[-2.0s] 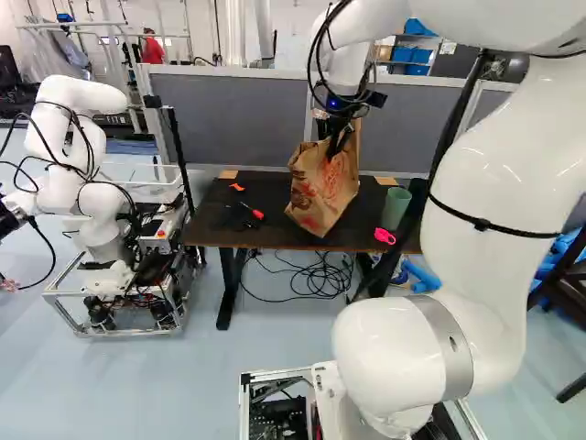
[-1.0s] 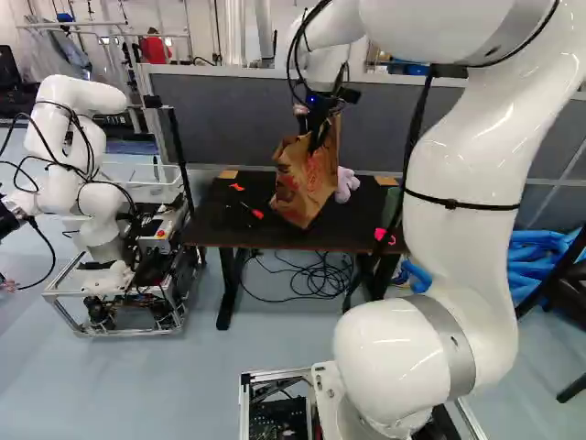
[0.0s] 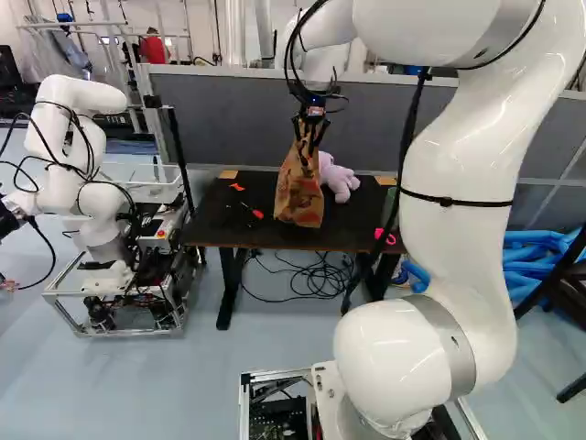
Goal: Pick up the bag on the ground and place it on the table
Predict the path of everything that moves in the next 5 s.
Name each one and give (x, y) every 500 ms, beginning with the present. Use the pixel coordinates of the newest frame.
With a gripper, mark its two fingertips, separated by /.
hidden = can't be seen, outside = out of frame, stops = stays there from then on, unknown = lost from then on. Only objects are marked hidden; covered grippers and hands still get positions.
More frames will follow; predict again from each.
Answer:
robot's right gripper: (305, 164)/(306, 164) (307, 163)/(308, 163) (307, 160)/(308, 160) (307, 159)/(308, 159) (306, 164)/(307, 163) (306, 171)/(307, 170) (305, 175)/(306, 174) (300, 176)/(311, 172) (292, 172)/(319, 164) (290, 166)/(317, 158) (291, 162)/(321, 155)

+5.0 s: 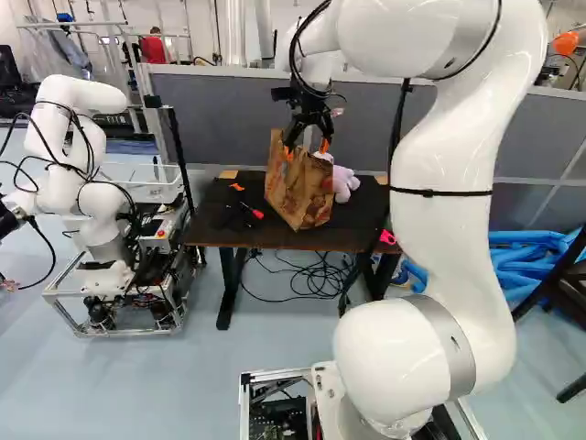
brown paper bag: (299, 184) (299, 184) (299, 184) (297, 177) (296, 167) (295, 157) (294, 151) stops
robot's right gripper: (291, 162)/(321, 155) (299, 158)/(332, 152) stops

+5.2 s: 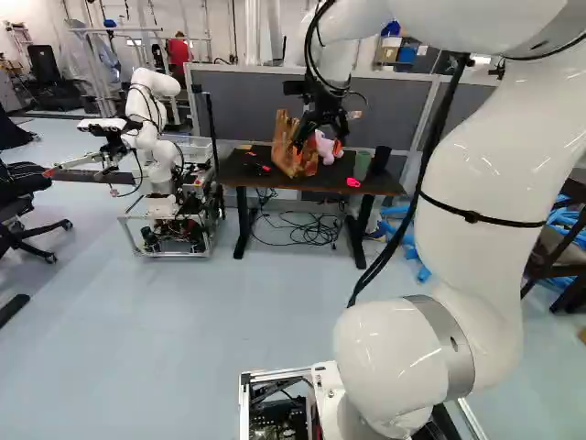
robot's right gripper: (299, 162)/(333, 156) (298, 168)/(332, 161) (298, 174)/(332, 167) (297, 181)/(332, 174) (298, 186)/(334, 180) (299, 190)/(336, 186) (301, 194)/(339, 191) (302, 196)/(341, 194) stops

